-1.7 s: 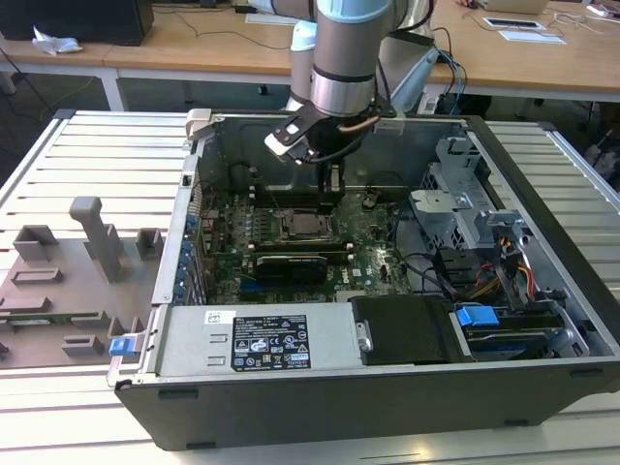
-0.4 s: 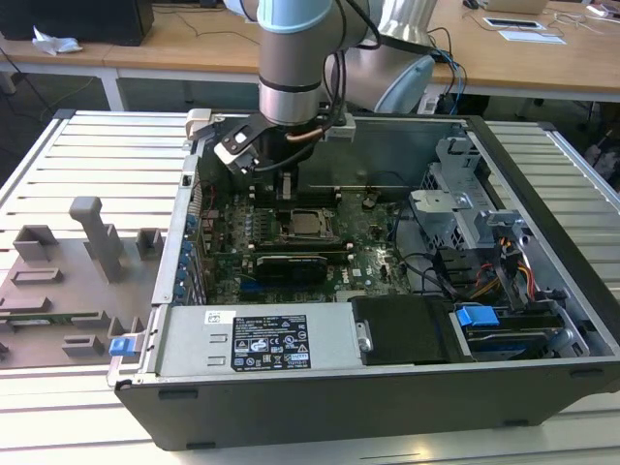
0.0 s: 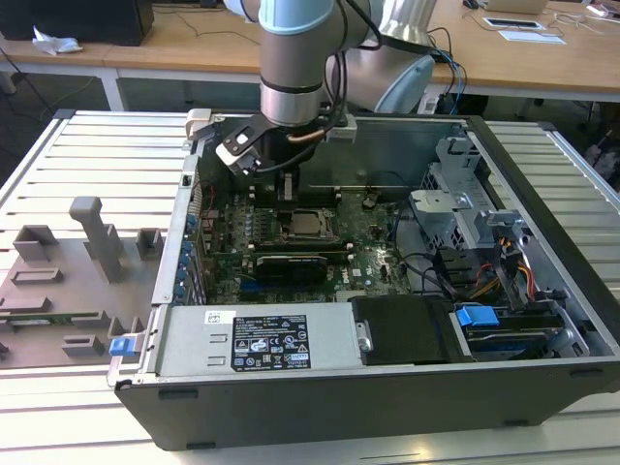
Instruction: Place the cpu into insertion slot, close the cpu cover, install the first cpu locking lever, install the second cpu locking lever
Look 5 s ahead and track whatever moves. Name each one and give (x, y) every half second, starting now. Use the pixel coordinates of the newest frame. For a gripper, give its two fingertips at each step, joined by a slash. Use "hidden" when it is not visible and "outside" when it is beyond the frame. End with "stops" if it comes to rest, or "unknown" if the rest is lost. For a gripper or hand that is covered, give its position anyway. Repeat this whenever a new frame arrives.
gripper: (285, 220)/(285, 220) (288, 221)/(288, 221) (299, 221)/(299, 221) (307, 219)/(307, 218) (290, 218)/(290, 218) (285, 220)/(285, 219) (284, 222)/(284, 221) (284, 223)/(284, 223) (288, 223)/(288, 223) (295, 223)/(295, 223) (305, 223)/(305, 223)

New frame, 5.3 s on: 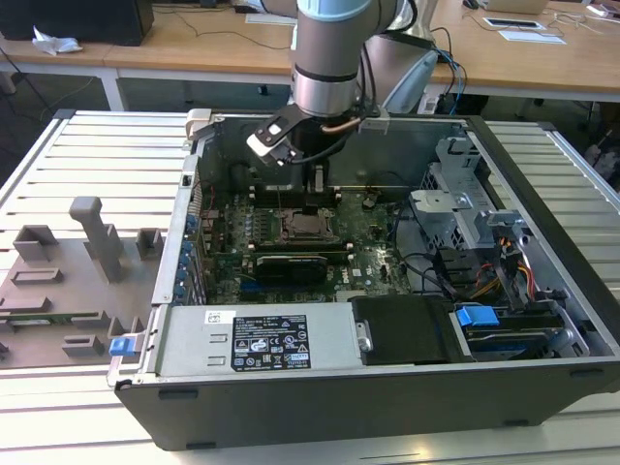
gripper: (309, 217)/(309, 217) (311, 205)/(311, 205) (311, 200)/(311, 199) (312, 192)/(312, 192) (313, 182)/(313, 182) stops

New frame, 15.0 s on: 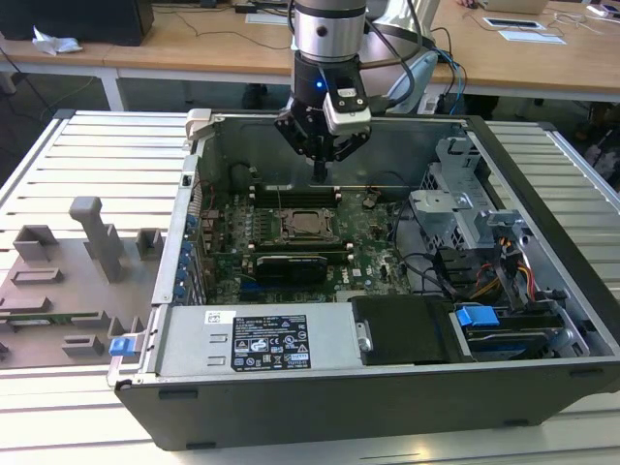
gripper: (320, 181)/(319, 180) (320, 180)/(320, 180) (320, 180)/(320, 180) (320, 180)/(320, 180) (320, 180)/(320, 180) (321, 180)/(320, 180) (321, 179)/(320, 179) (316, 179)/(316, 179) (302, 180)/(301, 180) (294, 183)/(294, 183) (292, 185)/(292, 185)

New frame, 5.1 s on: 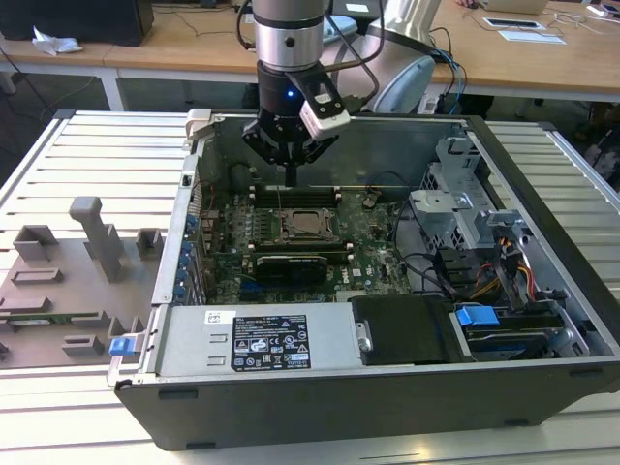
second metal CPU locking lever: (279, 198) (279, 198) (279, 198) (279, 198) (279, 198) (292, 199) (300, 200) stops
gripper: (291, 185)/(291, 185) (280, 186)/(279, 186) (271, 187)/(271, 187) (270, 186)/(269, 186) (271, 183)/(271, 184) (278, 183)/(277, 183) (284, 184)/(284, 184) (285, 190)/(284, 190) (284, 195)/(284, 195) (284, 201)/(283, 201) (289, 202)/(289, 202)

